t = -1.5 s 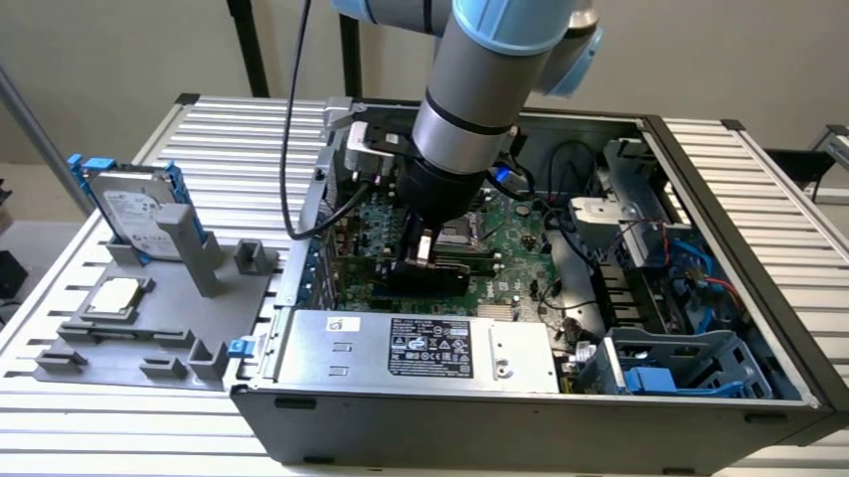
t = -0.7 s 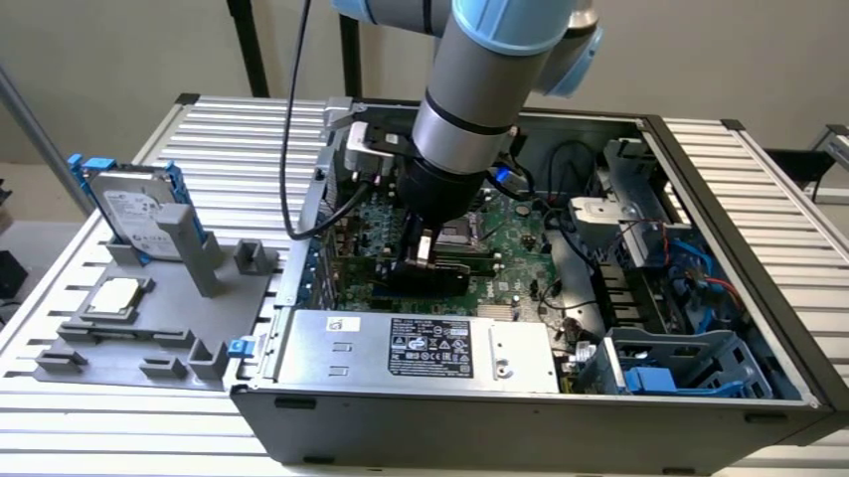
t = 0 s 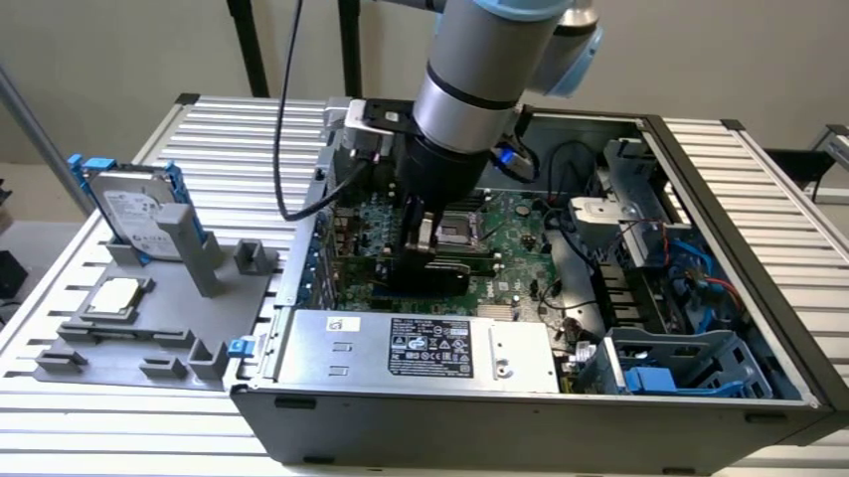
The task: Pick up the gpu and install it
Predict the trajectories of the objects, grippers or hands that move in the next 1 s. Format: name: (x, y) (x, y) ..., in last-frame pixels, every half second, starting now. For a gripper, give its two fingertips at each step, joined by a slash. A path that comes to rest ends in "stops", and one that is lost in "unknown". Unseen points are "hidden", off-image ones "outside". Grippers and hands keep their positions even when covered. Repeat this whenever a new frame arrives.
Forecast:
gripper: (403, 253)/(402, 270) (403, 239)/(402, 257) (404, 235)/(404, 242)

